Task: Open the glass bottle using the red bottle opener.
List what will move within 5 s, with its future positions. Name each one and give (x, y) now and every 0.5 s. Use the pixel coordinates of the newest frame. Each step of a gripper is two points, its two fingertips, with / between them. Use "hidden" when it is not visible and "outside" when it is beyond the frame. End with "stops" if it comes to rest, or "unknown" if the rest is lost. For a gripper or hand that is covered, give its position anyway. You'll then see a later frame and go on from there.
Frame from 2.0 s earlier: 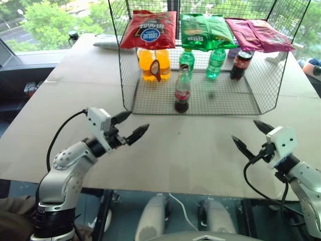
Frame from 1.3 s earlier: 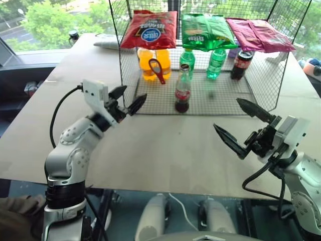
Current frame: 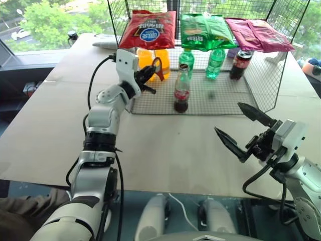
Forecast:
red bottle opener: (159, 69) (158, 71) (150, 76) (183, 107) (186, 116) (184, 119) (184, 125) (191, 123) (207, 107) (218, 97) (220, 94)
left gripper: (153, 66)/(156, 68) (152, 69)/(154, 70) (142, 73)/(144, 75) (175, 101)/(176, 102) (179, 107)/(180, 109) (178, 111)/(179, 113) (177, 115)/(178, 117) (167, 98)/(171, 113) (167, 81)/(179, 94) (173, 73)/(189, 83) (184, 77)/(195, 85)
right gripper: (238, 103)/(214, 127) (238, 102)/(215, 126) (234, 105)/(212, 126) (200, 112)/(188, 136) (197, 118)/(191, 138) (190, 122)/(184, 135) (187, 131)/(185, 133) (193, 129)/(192, 131) (209, 111)/(207, 114) (220, 100)/(218, 102) (222, 98)/(219, 100)

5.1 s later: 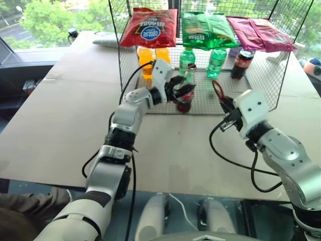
red bottle opener: (220, 94) (221, 90) (222, 83) (209, 92) (206, 94) (205, 94) (205, 94) (203, 95) (200, 95) (202, 94) (203, 93)
glass cola bottle: (187, 91) (186, 92) (189, 102) (189, 112) (188, 112) (187, 111) (188, 112) (188, 111) stops
red bottle cap: (192, 66) (188, 67) (192, 78) (192, 90) stops
left gripper: (186, 77)/(196, 85) (184, 79)/(194, 87) (188, 90)/(198, 99) (189, 100)/(198, 109) (187, 99)/(197, 112) (186, 96)/(198, 112) (188, 96)/(197, 107) (188, 93)/(195, 102) stops
right gripper: (222, 97)/(220, 100) (223, 94)/(221, 96) (224, 85)/(222, 87) (212, 93)/(210, 95) (209, 94)/(206, 96) (208, 94)/(206, 96) (208, 94)/(206, 97) (206, 95)/(204, 97) (203, 93)/(201, 96) (205, 91)/(203, 94) (205, 89)/(204, 93)

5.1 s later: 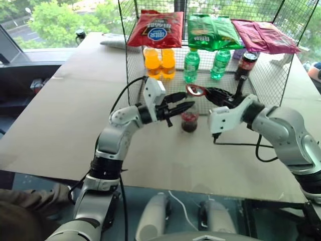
red bottle opener: (203, 92) (203, 91) (204, 91) (203, 91) (202, 91) (202, 91) (205, 91) (218, 87) (218, 84) (226, 72) (236, 61)
left gripper: (188, 94)/(195, 102) (189, 93)/(195, 102) (190, 93)/(197, 101) (190, 93)/(197, 101) (189, 93)/(196, 101) (190, 93)/(196, 101) (191, 93)/(197, 102) (192, 92)/(198, 102) (188, 92)/(200, 105) (185, 88)/(197, 104) (184, 78)/(196, 97)
right gripper: (206, 89)/(205, 92) (206, 88)/(205, 92) (207, 88)/(206, 92) (205, 87)/(203, 91) (203, 87)/(202, 90) (204, 87)/(202, 90) (207, 88)/(205, 91) (220, 89)/(218, 91) (221, 89)/(218, 91) (226, 79)/(223, 81) (232, 71)/(230, 73)

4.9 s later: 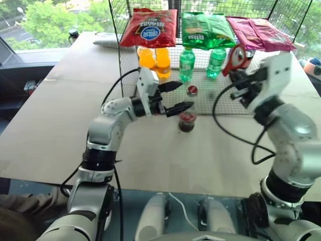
red bottle opener: (234, 60) (240, 67) (225, 83) (215, 96) (205, 102) (210, 90) (212, 84) (216, 86) (222, 88) (228, 90) (223, 93)
left gripper: (183, 83)/(194, 103) (190, 63)/(201, 81) (202, 74)/(205, 84) (203, 81)/(205, 87) (205, 90)/(207, 92) (209, 77)/(210, 79) (211, 70)/(212, 72) (204, 76)/(208, 83) (195, 84)/(202, 96) (187, 91)/(197, 110) (190, 91)/(196, 100)
right gripper: (231, 70)/(229, 72) (231, 79)/(229, 81) (218, 97)/(216, 99) (211, 106)/(207, 111) (206, 108)/(199, 116) (207, 97)/(195, 103) (196, 97)/(194, 98) (205, 96)/(202, 98) (216, 95)/(213, 97) (227, 94)/(224, 96) (224, 96)/(222, 98)

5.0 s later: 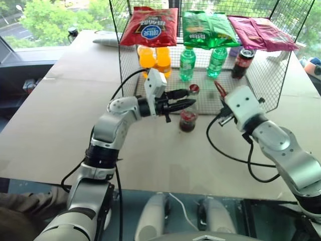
red bottle opener: (223, 93) (206, 94) (206, 93) (207, 93) (208, 91) (209, 90) (209, 90) (208, 90) (204, 91) (201, 92) (204, 89)
red bottle cap: (194, 88) (195, 88) (191, 88) (188, 89) (187, 88) (188, 86) (189, 85) (194, 85) stops
right gripper: (224, 96)/(222, 98) (210, 92)/(207, 95) (210, 90)/(208, 93) (211, 88)/(209, 92) (212, 86)/(210, 89) (213, 85)/(211, 88) (214, 84)/(212, 88) (213, 84)/(211, 88) (208, 85)/(206, 89) (205, 88)/(203, 91) (208, 83)/(206, 87)

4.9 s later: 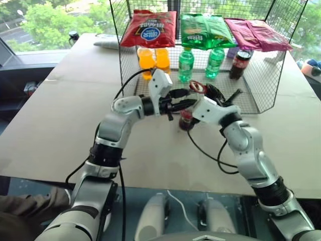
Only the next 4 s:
red bottle opener: (203, 90) (207, 85) (203, 84) (211, 108) (215, 132) (214, 134) stops
left gripper: (191, 91)/(198, 100) (194, 91)/(200, 100) (193, 90)/(200, 99) (192, 90)/(199, 100) (192, 91)/(198, 100) (188, 90)/(197, 106) (184, 89)/(196, 110) stops
right gripper: (207, 84)/(206, 88) (211, 77)/(210, 81) (206, 76)/(205, 80) (209, 109)/(208, 111) (210, 139)/(209, 141) (219, 129)/(209, 132) (226, 115)/(208, 119) (224, 111)/(206, 116) (223, 107)/(205, 113)

